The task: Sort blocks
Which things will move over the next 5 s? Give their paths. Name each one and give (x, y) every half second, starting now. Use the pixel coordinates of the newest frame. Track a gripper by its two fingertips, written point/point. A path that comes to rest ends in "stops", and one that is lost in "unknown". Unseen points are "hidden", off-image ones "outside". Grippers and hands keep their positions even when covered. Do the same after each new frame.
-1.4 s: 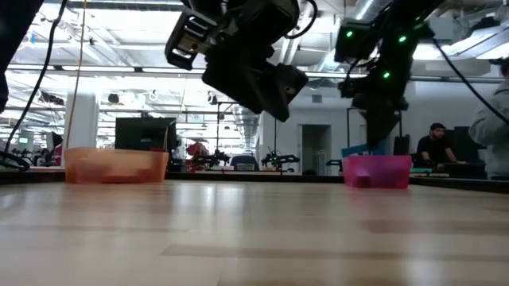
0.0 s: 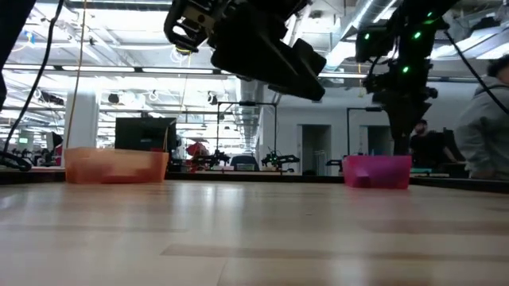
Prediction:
long red block: hidden hidden hidden hidden hidden (482, 209) (482, 209) (482, 209) (482, 209) (482, 209) (470, 208)
robot's left gripper: (315, 93)/(291, 82) (311, 90)/(281, 73) (355, 37)/(329, 15) (367, 35)/(349, 12) (357, 50)/(337, 28) (339, 66)/(316, 46) (341, 73)/(321, 56) (340, 82)/(321, 67) (337, 86)/(318, 72) stops
robot's right gripper: (394, 141)/(405, 136) (459, 83)/(451, 102) outside outside outside (476, 142)/(431, 147) outside outside outside outside outside/(486, 230)

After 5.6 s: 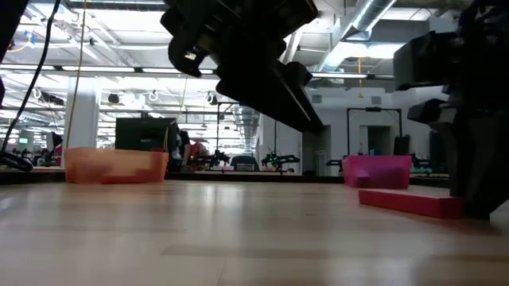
long red block: (411, 203) (409, 204) (409, 204) (409, 204) (398, 202) (392, 201) (394, 201) (380, 184) (341, 151) (329, 144) (324, 144)
robot's left gripper: (317, 128)/(303, 124) (341, 113)/(327, 110) (328, 145)/(313, 143) (315, 156)/(299, 153) (305, 168)/(290, 166) (303, 172)/(289, 172) (330, 151)/(319, 151) (332, 152)/(322, 149) (335, 152)/(318, 141) (328, 156)/(323, 156) (316, 152)/(313, 155)
robot's right gripper: (440, 225)/(429, 217) (499, 173)/(485, 173) (494, 202)/(459, 202) (429, 194)/(428, 192) (389, 203)/(404, 201) (380, 210)/(387, 205) (404, 216)/(401, 210) (386, 196)/(384, 193) (357, 167)/(358, 164) (332, 143)/(334, 142) (345, 148)/(347, 144)

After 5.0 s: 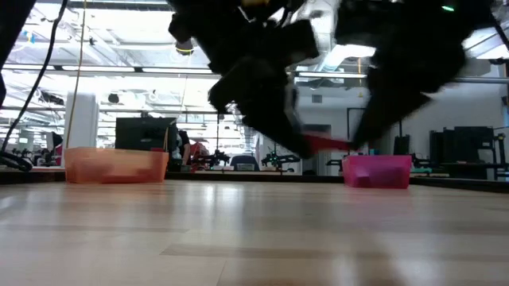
long red block: (324, 144) (244, 126) hidden hidden hidden hidden hidden hidden hidden hidden hidden
robot's left gripper: (316, 152)/(313, 155) (236, 138)/(234, 140) (148, 123)/(152, 125) (99, 149)/(107, 151) (115, 138)/(124, 139) (154, 79)/(158, 71) (145, 32)/(135, 12) (136, 33)/(114, 11) (133, 39)/(108, 21) (113, 54)/(82, 36) (112, 51)/(81, 29)
robot's right gripper: (345, 148)/(347, 144) (402, 120)/(400, 116) (433, 104)/(427, 100) (434, 101)/(428, 98) (437, 101)/(430, 98) (421, 44)/(414, 46) outside outside outside (432, 24)/(419, 38) (421, 64)/(412, 76)

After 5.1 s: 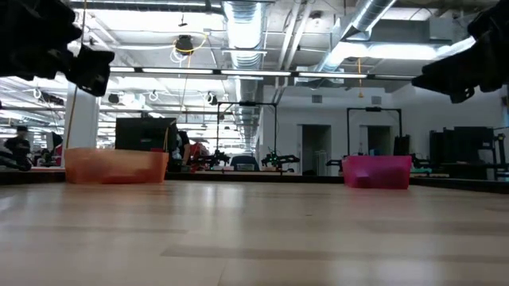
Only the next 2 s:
robot's left gripper: (111, 55)/(81, 35) (105, 86)/(75, 68) (106, 87)/(77, 70) stops

